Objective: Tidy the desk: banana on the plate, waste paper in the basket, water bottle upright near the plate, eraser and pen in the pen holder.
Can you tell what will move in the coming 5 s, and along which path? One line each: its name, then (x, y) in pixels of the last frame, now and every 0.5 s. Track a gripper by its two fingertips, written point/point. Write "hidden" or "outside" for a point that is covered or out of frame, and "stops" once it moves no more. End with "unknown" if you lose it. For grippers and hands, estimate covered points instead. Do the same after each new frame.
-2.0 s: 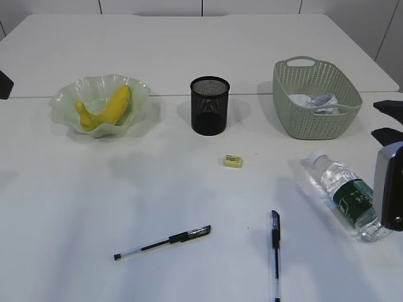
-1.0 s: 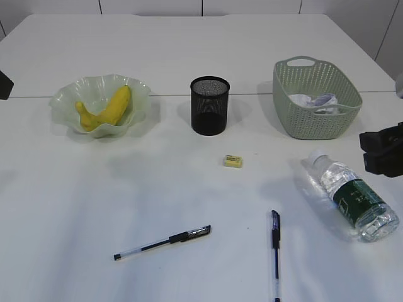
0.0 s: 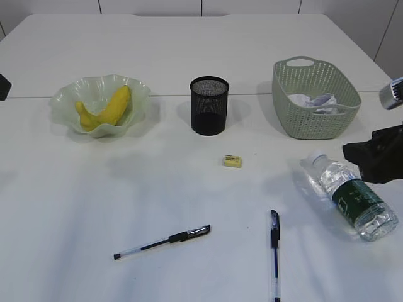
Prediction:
robot's right gripper: (345, 153)/(371, 141) (391, 111)/outside (389, 131)/outside (330, 191)/(335, 185) (366, 212)/(384, 205) outside (392, 185)/outside (360, 168)/(383, 155) (333, 161)/(357, 149) (326, 158)/(349, 147) (320, 167)/(342, 157)

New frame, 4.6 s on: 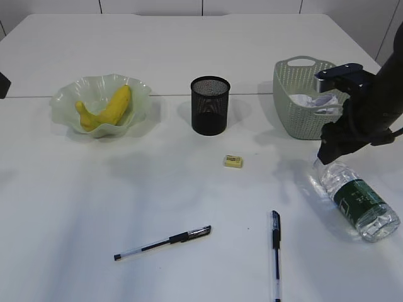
clear water bottle with green label: (354, 197) (354, 197) (354, 197) (355, 197) (359, 168) (352, 127) (341, 84) (330, 43) (310, 21) (294, 10) (241, 9)
robot's left gripper: outside/(6, 88) outside/(6, 88) outside/(6, 87) outside/(6, 87) outside/(7, 87) outside/(10, 83) outside/(29, 79) (10, 74)/(39, 78) (18, 73)/(45, 76) (69, 59)/(89, 66) (99, 22)/(113, 34)
robot's right gripper: (324, 160)/(347, 149) (319, 172)/(341, 161) (317, 183)/(339, 173) (321, 182)/(336, 175) (325, 152)/(341, 145) (320, 108)/(336, 101) (303, 62)/(317, 52) outside outside outside outside

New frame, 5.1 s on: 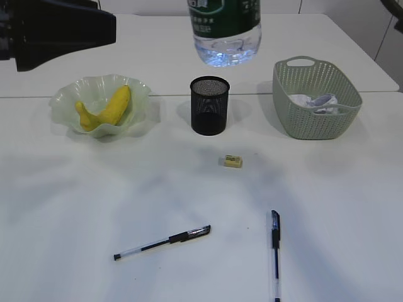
clear water bottle with green label: (224, 9) (181, 9) (151, 9) (141, 9) (129, 13) (119, 15) (114, 16) (113, 16) (112, 18) (110, 20) (108, 22)
robot's left gripper: (100, 13)/(114, 24) outside outside outside outside outside outside outside outside outside outside

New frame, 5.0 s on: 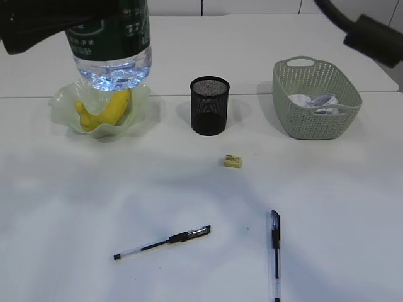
clear water bottle with green label: (108, 23) (103, 22) (85, 18) (50, 17) (38, 20) (32, 23) (32, 26) (29, 31) (29, 38) (34, 45) (45, 60)
robot's left gripper: outside outside outside outside outside outside outside/(51, 2) (24, 10)/(48, 17) (28, 16)/(55, 22) (25, 32)/(53, 37) (34, 51)/(61, 56)
robot's right gripper: outside outside outside (202, 3)/outside (205, 8)/outside (210, 18)/outside (210, 22)/(230, 0) (216, 12)/outside (222, 9)/outside (224, 17)/outside (227, 27)/(244, 4)

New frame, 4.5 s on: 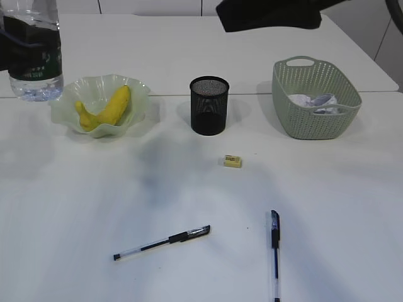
clear water bottle with green label: (33, 44) (45, 59) (56, 74) (67, 89) (73, 101) (80, 112) (81, 118) (81, 124) (81, 130) (80, 132) (78, 135)
robot's left gripper: (26, 32)/(53, 36) (35, 50)/(61, 56) (26, 60)/(53, 64) (57, 94)/(79, 98) (57, 113)/(76, 118) (79, 115)/(95, 121) (82, 129)/(98, 136) (80, 131)/(97, 138) (78, 131)/(97, 138) (77, 132)/(98, 140) (75, 127)/(101, 137)
robot's right gripper: (224, 16)/outside (227, 26)/(244, 3) (230, 35)/(247, 12) (238, 51)/(253, 26) (239, 54)/(253, 30) (240, 59)/(254, 36) (249, 59)/(263, 37) (250, 59)/(263, 37) (251, 63)/(264, 41) stops

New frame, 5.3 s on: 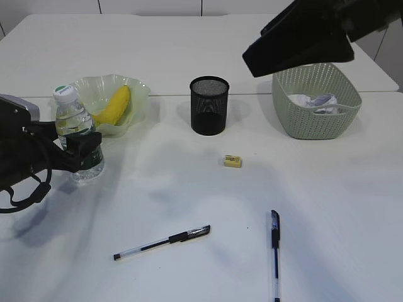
robot's left gripper: (75, 127)/(101, 137) (70, 119)/(97, 130) (59, 88)/(89, 100) (44, 65)/(76, 77) (17, 42)/(51, 50) outside/(34, 60) outside/(33, 64) outside/(22, 70) outside/(20, 68) outside/(20, 64) outside/(16, 60)
robot's right gripper: (251, 63)/(264, 42) (251, 63)/(264, 42) (252, 68)/(264, 47) (252, 68)/(264, 47) (276, 65)/(290, 46) (299, 70)/(313, 50) (306, 70)/(320, 48) (291, 88)/(306, 67) (270, 113)/(284, 93) (256, 138)/(268, 120) (249, 152)/(260, 135)

